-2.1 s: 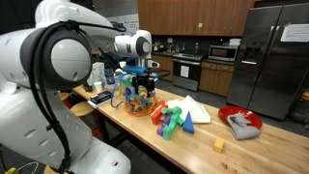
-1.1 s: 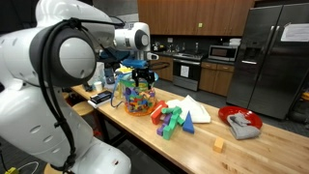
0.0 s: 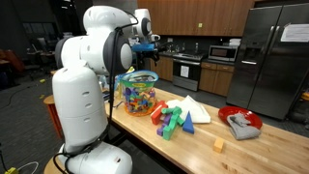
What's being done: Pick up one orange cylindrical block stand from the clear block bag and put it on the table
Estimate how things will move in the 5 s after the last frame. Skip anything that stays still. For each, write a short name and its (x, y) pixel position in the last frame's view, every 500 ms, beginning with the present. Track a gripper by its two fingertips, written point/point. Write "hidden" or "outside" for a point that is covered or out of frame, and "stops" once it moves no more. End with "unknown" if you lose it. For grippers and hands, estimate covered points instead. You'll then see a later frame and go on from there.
gripper: (156, 67)/(144, 66) (150, 65)/(140, 65) (146, 67)/(135, 67) (145, 68)/(134, 68) (145, 68)/(134, 68) (145, 68)/(134, 68) (145, 68)/(134, 68) (145, 68)/(134, 68) (145, 68)/(134, 68) (145, 68)/(134, 68) (144, 70)/(133, 70)

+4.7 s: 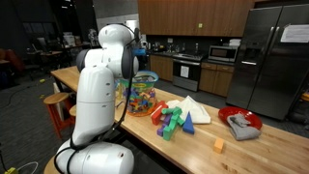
gripper: (145, 68)/(134, 68) (143, 74)/(132, 74) (141, 84)/(131, 84) (139, 91)/(129, 91) (138, 92)/(128, 91) (139, 92)/(129, 91) (144, 90)/(134, 90) (143, 93)/(133, 92) (141, 95)/(131, 94) (141, 94)/(131, 94) (146, 87)/(136, 87)

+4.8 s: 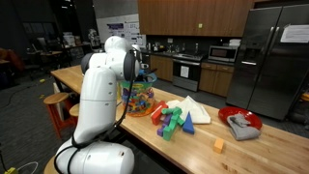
gripper: (144, 90)/(134, 90) (145, 87)/(135, 87) (144, 92)/(135, 93) (146, 94)/(136, 95) (145, 97)/(135, 98) (145, 97)/(135, 98) (143, 97)/(139, 98) (143, 96)/(141, 97) (144, 91)/(141, 92) (143, 84)/(141, 85) (141, 80)/(138, 80)

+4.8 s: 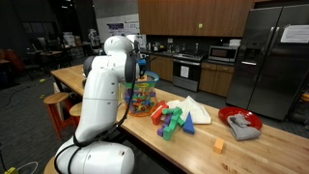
orange block with round hole: (142, 78) (145, 74) (148, 71) (152, 70) (160, 73) (168, 81) (173, 93) (177, 102) (182, 107) (189, 112) (187, 115)
gripper: (141, 82)/(139, 82) (143, 76)/(140, 77) (146, 72)/(143, 72) (149, 71)/(146, 71) (157, 74)/(154, 75) (167, 81)/(164, 81) (172, 94)/(169, 94) (175, 103)/(172, 103) (180, 108)/(176, 108) (187, 113)/(183, 112) (187, 114)/(184, 113)

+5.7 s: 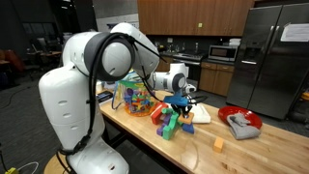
orange block with round hole: (186, 118) (184, 120) (183, 121) (183, 121) (183, 121) (183, 121) (183, 121) (183, 121) (183, 121) (182, 125) (181, 130)

